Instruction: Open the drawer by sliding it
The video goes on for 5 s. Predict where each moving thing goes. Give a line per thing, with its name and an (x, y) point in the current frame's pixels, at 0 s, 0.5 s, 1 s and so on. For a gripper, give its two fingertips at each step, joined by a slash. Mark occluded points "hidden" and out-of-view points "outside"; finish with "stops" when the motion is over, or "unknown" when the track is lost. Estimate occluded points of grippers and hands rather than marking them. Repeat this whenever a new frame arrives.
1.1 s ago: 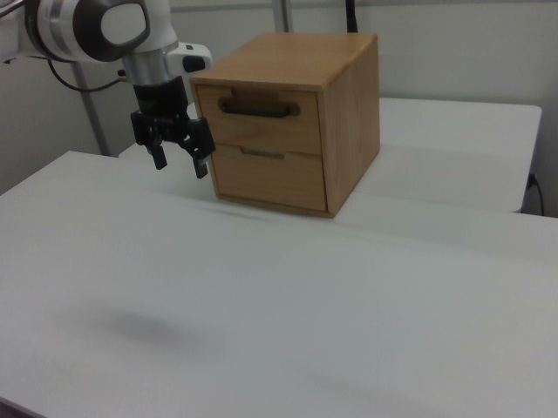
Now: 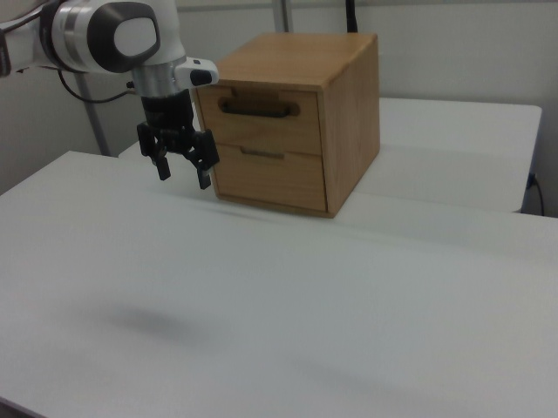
wooden drawer with black handle: (278, 100) (278, 100) (278, 100) (278, 100) (278, 100) (278, 100) (277, 102) (276, 104) (266, 115) (251, 131) (246, 135)
gripper: (206, 187)/(169, 179) (210, 179)/(176, 170) (206, 184)/(186, 169) (223, 166)/(223, 140) (224, 149)/(235, 115) (243, 128)/(248, 94) (253, 118)/(255, 108) (253, 117)/(255, 110) (237, 130)/(239, 123) (206, 150)/(208, 144) (202, 141)/(205, 133)

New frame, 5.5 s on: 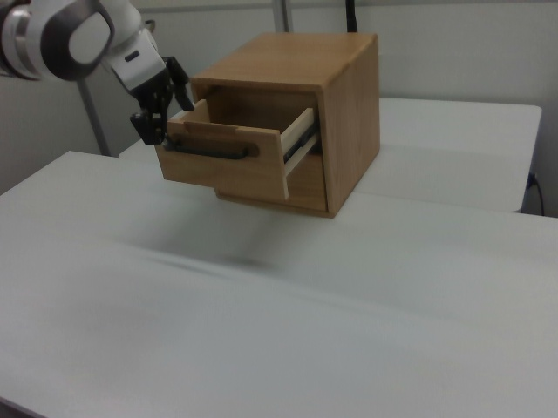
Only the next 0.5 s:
gripper: (175, 148)/(190, 112) (152, 157)/(135, 138)

